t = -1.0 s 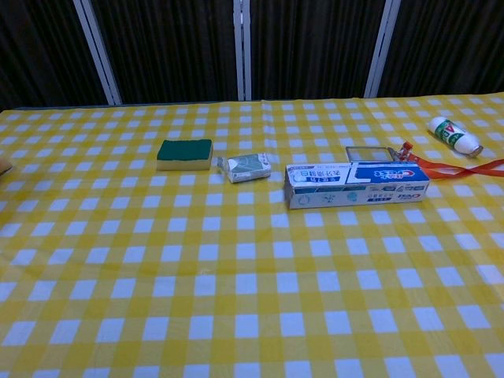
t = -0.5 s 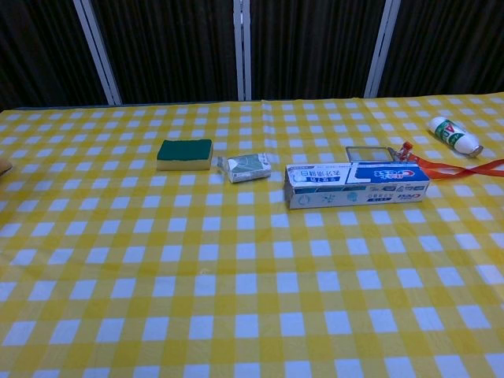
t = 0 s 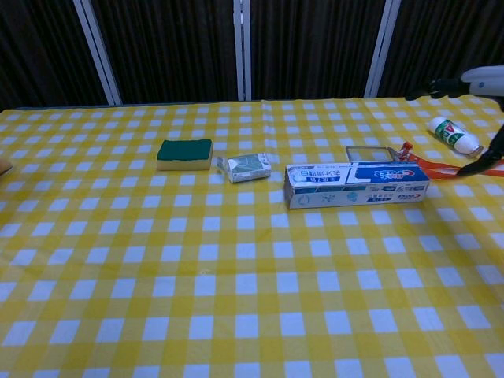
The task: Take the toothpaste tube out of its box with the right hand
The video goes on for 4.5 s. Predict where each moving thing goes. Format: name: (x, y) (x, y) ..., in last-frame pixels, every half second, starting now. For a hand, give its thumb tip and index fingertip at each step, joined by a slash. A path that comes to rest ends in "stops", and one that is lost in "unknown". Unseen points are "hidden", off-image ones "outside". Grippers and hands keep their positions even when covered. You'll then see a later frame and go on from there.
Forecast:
blue and white toothpaste box: (357, 185) (357, 185) (360, 185) (376, 155) (428, 75) (446, 1) (454, 3) (463, 20) (417, 157) (376, 228)
blue and white toothpaste tube: hidden hidden hidden hidden hidden (395, 59) (342, 132) (287, 165) stops
right robot hand: (458, 174)/(406, 98) (387, 198)/(348, 137) (372, 199)/(352, 163) (387, 170)/(367, 133) (443, 107)/(403, 68) outside outside outside (430, 169)/(399, 128) (428, 191)/(374, 120)

